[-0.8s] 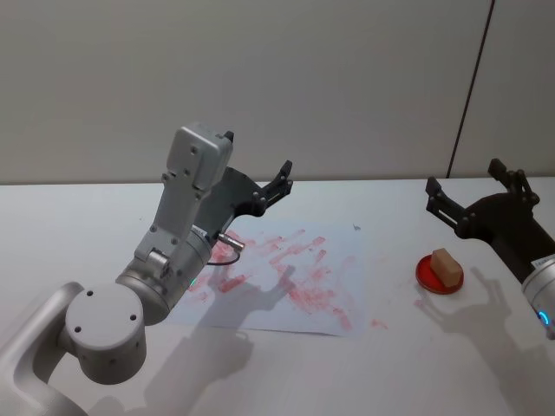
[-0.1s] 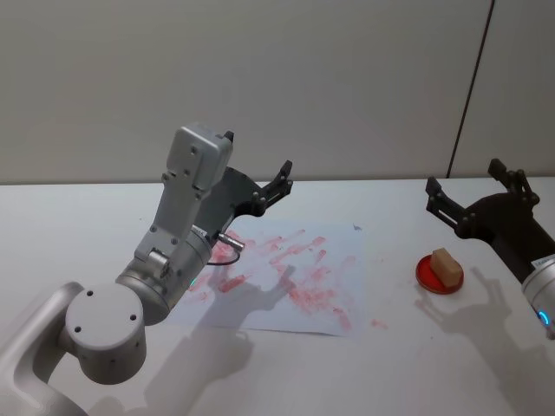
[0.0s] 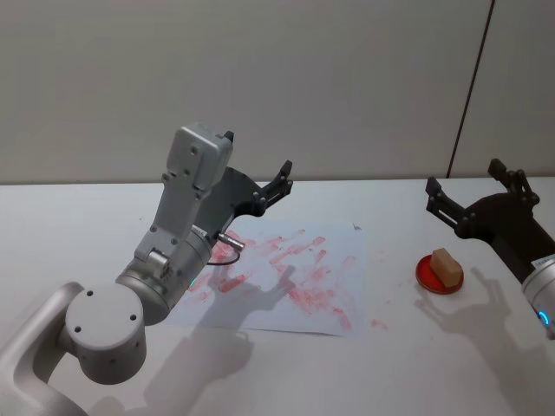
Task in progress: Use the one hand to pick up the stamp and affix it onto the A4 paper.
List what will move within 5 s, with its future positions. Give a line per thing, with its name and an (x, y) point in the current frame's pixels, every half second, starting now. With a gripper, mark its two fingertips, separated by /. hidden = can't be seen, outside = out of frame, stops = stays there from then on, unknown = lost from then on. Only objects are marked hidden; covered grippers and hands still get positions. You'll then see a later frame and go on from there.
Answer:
tan rectangular stamp: (446, 268) (446, 268) (446, 268) (446, 268) (446, 268) (446, 268) (443, 268) (439, 269) (432, 259) (397, 233) (341, 224)
robot's right gripper: (431, 186)/(489, 168) (432, 186)/(490, 168) (467, 215)/(523, 199) (467, 238)/(519, 223) (446, 256)/(496, 240) (426, 268)/(474, 250) (420, 267)/(455, 253) (429, 263)/(441, 258) (427, 262)/(438, 257) (392, 224)/(403, 219) (327, 214)/(337, 208)

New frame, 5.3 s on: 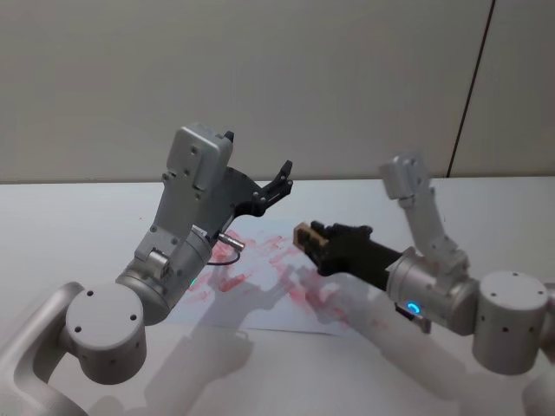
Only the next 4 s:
tan rectangular stamp: (310, 240) (298, 269) (295, 279) (299, 268) (335, 222) (409, 214) (420, 233) (431, 252) (441, 267)
robot's right gripper: (301, 237)/(310, 231) (287, 267)/(296, 261) (285, 277)/(294, 271) (283, 271)/(292, 265) (326, 208)/(336, 203) (413, 211)/(423, 207) (434, 233)/(444, 228) (435, 250)/(445, 245) (426, 259)/(448, 247)

